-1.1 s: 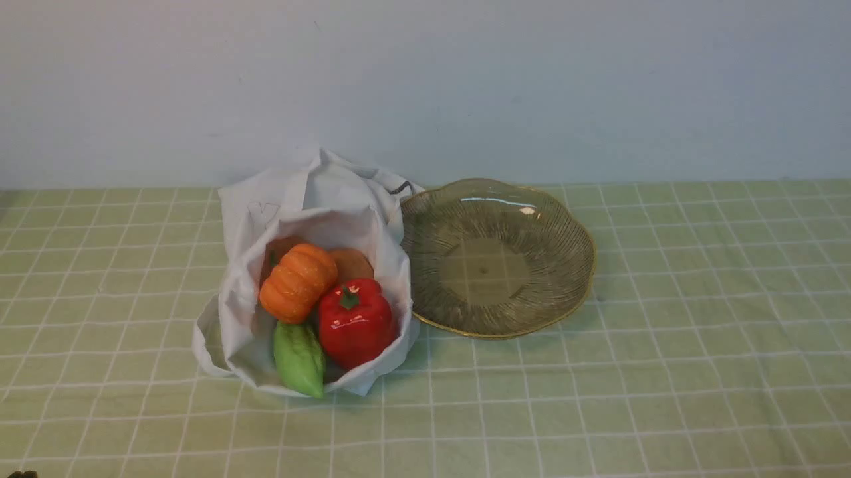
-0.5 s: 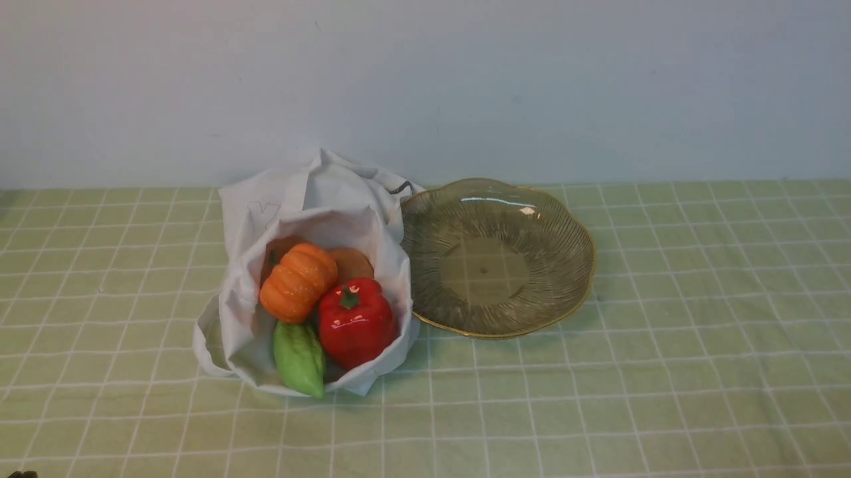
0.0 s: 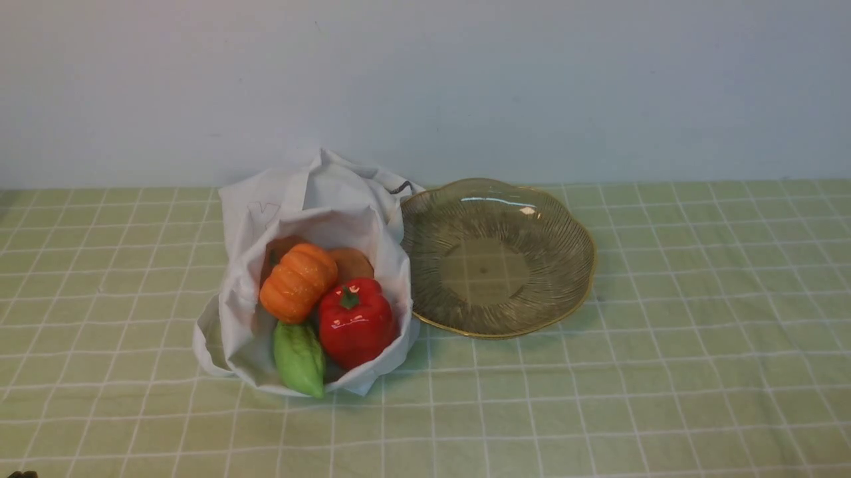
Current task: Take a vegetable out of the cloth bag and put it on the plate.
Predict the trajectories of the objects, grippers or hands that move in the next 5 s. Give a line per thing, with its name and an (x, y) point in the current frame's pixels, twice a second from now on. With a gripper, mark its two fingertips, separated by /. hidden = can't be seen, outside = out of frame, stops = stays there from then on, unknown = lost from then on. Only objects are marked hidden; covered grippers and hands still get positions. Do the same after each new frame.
small orange pumpkin: (298, 283) (298, 283) (298, 283) (298, 283) (298, 283) (298, 283) (298, 283) (297, 276) (313, 231) (486, 217) (531, 256)
robot's left gripper: outside outside outside (126, 475)/(126, 475) (144, 391)/(144, 391) (251, 307)/(251, 307) (269, 245)/(318, 265) (277, 268)/(320, 293) (285, 194)/(334, 215) (479, 199)/(516, 226) (522, 236)/(545, 271)

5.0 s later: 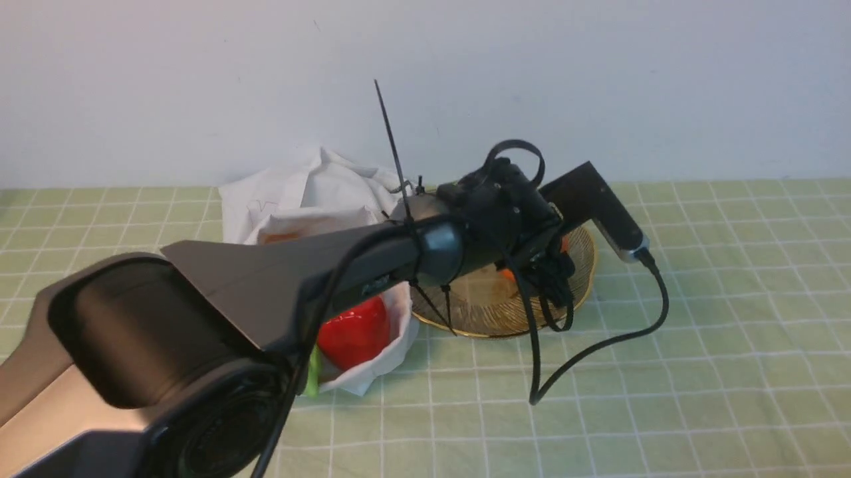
small orange pumpkin: (533, 259) (534, 264) (530, 275) stops
robot's left gripper: (524, 237)/(547, 272) (491, 221)/(537, 267) (387, 102)/(393, 107) (336, 348)/(336, 348) (324, 471)/(324, 471) (300, 461)/(300, 461) (92, 453)/(92, 453) outside stops

